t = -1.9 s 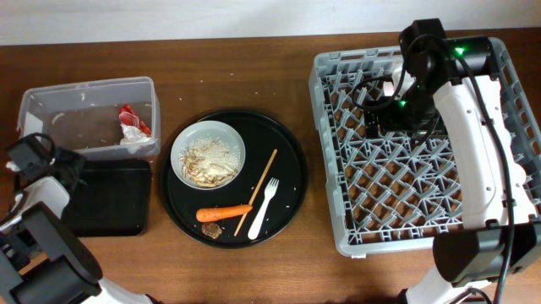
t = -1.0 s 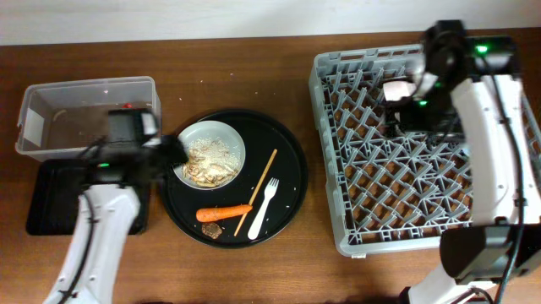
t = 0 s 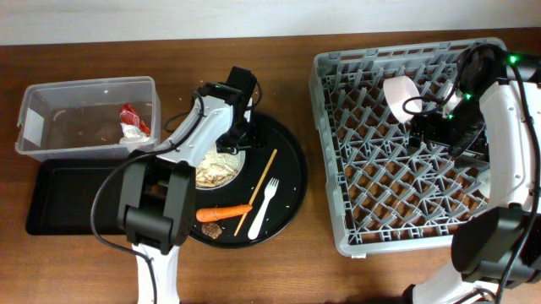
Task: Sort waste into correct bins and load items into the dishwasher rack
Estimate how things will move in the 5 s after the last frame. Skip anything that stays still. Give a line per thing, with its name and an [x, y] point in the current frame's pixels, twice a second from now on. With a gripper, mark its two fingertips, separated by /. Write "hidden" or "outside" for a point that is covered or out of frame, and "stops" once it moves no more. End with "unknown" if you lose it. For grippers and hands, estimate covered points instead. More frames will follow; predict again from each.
grey plate: [208, 155] [208, 155] [204, 157] [198, 161] [191, 165] [187, 167] [168, 167] [139, 171] [113, 174] [104, 167] [93, 164]
pile of rice and food scraps: [209, 162] [209, 162] [205, 164] [199, 168] [192, 172] [188, 175] [170, 176] [141, 179] [115, 184] [108, 191] [105, 195]
white plastic fork: [263, 209] [263, 209] [260, 211] [254, 215] [249, 220] stops
wooden chopstick: [255, 193] [255, 193] [252, 195] [247, 199] [241, 204] stops
orange carrot: [223, 213] [223, 213] [220, 216] [214, 221] [208, 225] stops
brown food lump: [211, 230] [211, 230] [208, 233] [202, 238] [196, 243] stops
round black tray: [234, 178] [234, 178] [231, 181] [225, 185] [219, 190] stops
clear plastic bin: [89, 118] [89, 118] [89, 118] [89, 118] [89, 118] [89, 118] [87, 117] [82, 115] [78, 113] stops
robot's left gripper: [236, 149]/[263, 147] [241, 147]/[256, 146] [240, 150]/[254, 149] [240, 155]/[240, 155] [226, 170]/[226, 170] [221, 168]/[221, 168] [207, 166]/[207, 166] [174, 164]/[174, 164] [146, 159]/[146, 159] [118, 151]/[118, 151] [86, 145]/[86, 145]

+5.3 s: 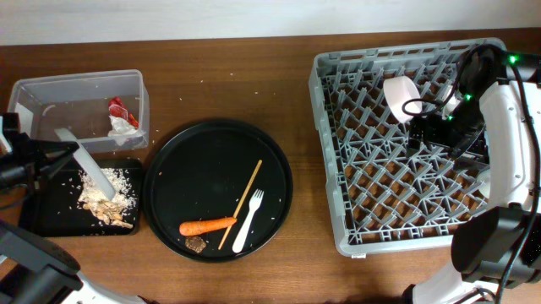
grey plate: [85, 164] [84, 162] [134, 141] [201, 149] [227, 165] [230, 168] [230, 168] [230, 168] [233, 164] [260, 150] [299, 130]
robot's left gripper: [78, 145]/[78, 145] [77, 144]/[77, 144] [112, 133]/[112, 133] [245, 142]/[245, 142] [247, 164]/[270, 165] [116, 158]/[155, 141] [73, 174]/[118, 145] stops
robot's right gripper: [408, 156]/[453, 168] [408, 156]/[453, 169] [408, 156]/[453, 169] [408, 157]/[453, 169] [408, 157]/[453, 169] [382, 147]/[425, 156] [259, 159]/[297, 147] [258, 173]/[278, 170] [263, 170]/[263, 170] [346, 93]/[346, 93] [419, 88]/[419, 88]

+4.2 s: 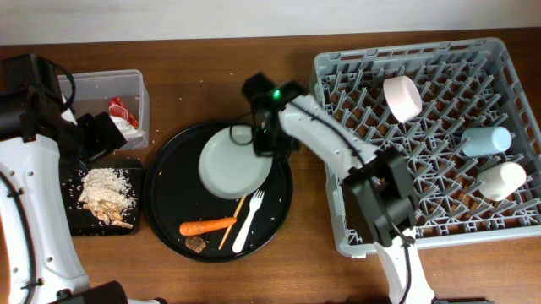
grey plate: [236, 162] [276, 142] [315, 122] [355, 101] [360, 98] [365, 95] [354, 96] [343, 98] stops
robot's left gripper: [73, 174]/[118, 145] [73, 173]/[118, 144] [73, 173]/[118, 144] [73, 173]/[118, 144] [74, 174]/[118, 145] [74, 174]/[118, 145] [74, 174]/[118, 145] [74, 174]/[119, 145] [82, 167]/[129, 142] stops
robot's right gripper: [271, 155]/[271, 155] [413, 76]/[413, 76] [410, 98]/[410, 98] [345, 111]/[365, 109] [408, 98]/[415, 100] [413, 91]/[413, 91] [356, 103]/[356, 103] [398, 112]/[418, 114] [339, 145]/[366, 146] [251, 198]/[279, 196] [249, 206]/[275, 205]

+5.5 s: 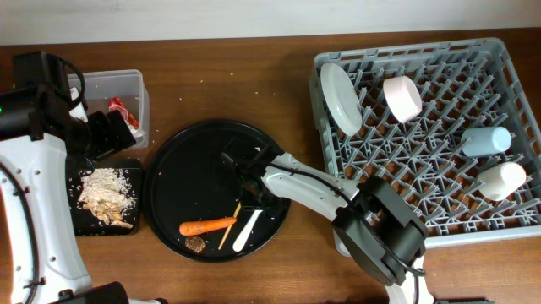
white plastic fork: [251, 221] [263, 213] [289, 198] [339, 185] [349, 183] stops
wooden chopstick: [240, 204] [240, 206] [240, 206] [240, 206] [240, 206] [240, 206] [242, 207] [263, 202] [313, 184] [350, 176] [356, 188]
orange carrot: [207, 226] [211, 232] [211, 232] [211, 232] [211, 232] [211, 232] [211, 232] [212, 232] [215, 232] stops
brown food lump: [195, 244] [203, 252] [203, 252] [203, 252] [203, 252] [203, 252] [203, 252] [204, 252] [208, 254] stops
robot's right gripper: [255, 204]/[271, 205] [255, 199]/[265, 200] [293, 168]/[303, 168] [345, 161]/[355, 159] [340, 162]/[360, 158] [253, 169]/[276, 167] [237, 197]/[255, 197] [248, 197]/[250, 197] [291, 165]/[292, 165] [352, 159]/[353, 159] [356, 175]/[356, 174]

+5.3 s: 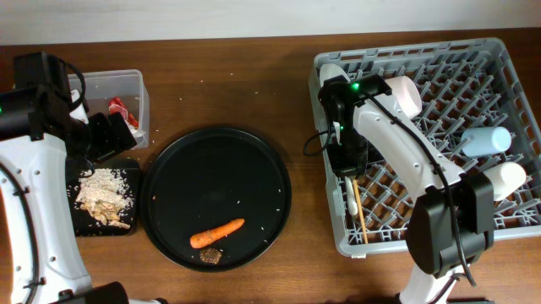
wooden chopstick: [358, 195] [342, 181] hidden hidden hidden hidden hidden hidden hidden hidden hidden
orange carrot: [216, 233] [216, 233] [216, 233] [216, 233] [216, 233] [213, 228] [202, 213] [166, 201] [124, 211] [90, 219] [90, 219]
brown food lump: [211, 256] [211, 256] [211, 256] [211, 256] [210, 256] [205, 256] [193, 252] stops
robot's left gripper: [84, 169]/[130, 144] [84, 169]/[130, 144] [86, 169]/[131, 144] [171, 192]/[206, 159] [220, 247]/[239, 210] [207, 241]/[218, 214] [198, 221]/[203, 214] [125, 192]/[129, 184] [84, 218]/[86, 210] [86, 227]/[91, 208] [100, 196]/[117, 166]
robot's right gripper: [354, 178]/[355, 178] [337, 160]/[354, 157] [370, 129]/[417, 130] [407, 141]/[455, 152] [403, 145]/[450, 157] stops

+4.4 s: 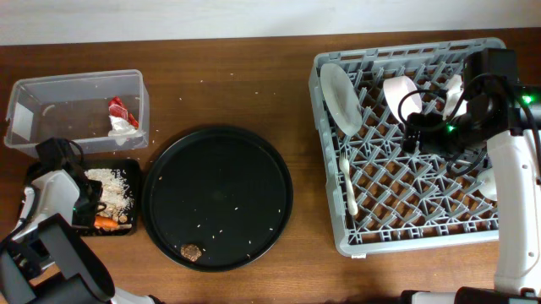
brown food lump: [191, 252] [191, 252] [191, 252] [192, 251] [195, 241] [195, 230] hidden hidden hidden hidden hidden
robot's left gripper: [85, 224]/[90, 207] [82, 200]/[96, 170] [175, 230]/[198, 205] [189, 254]/[205, 231] [196, 249]/[202, 240] [173, 204]/[179, 196] [82, 221]/[85, 211] [81, 237]/[86, 214] [84, 178]/[105, 146] [160, 199]/[204, 193] [136, 192]/[183, 185]
robot's right gripper: [402, 145]/[449, 157] [402, 145]/[449, 156] [402, 145]/[449, 157] [402, 145]/[449, 157] [402, 146]/[449, 157] [402, 146]/[449, 157] [402, 146]/[449, 157] [402, 146]/[449, 157] [402, 145]/[449, 156] [387, 154]/[430, 163] [386, 172]/[429, 178]

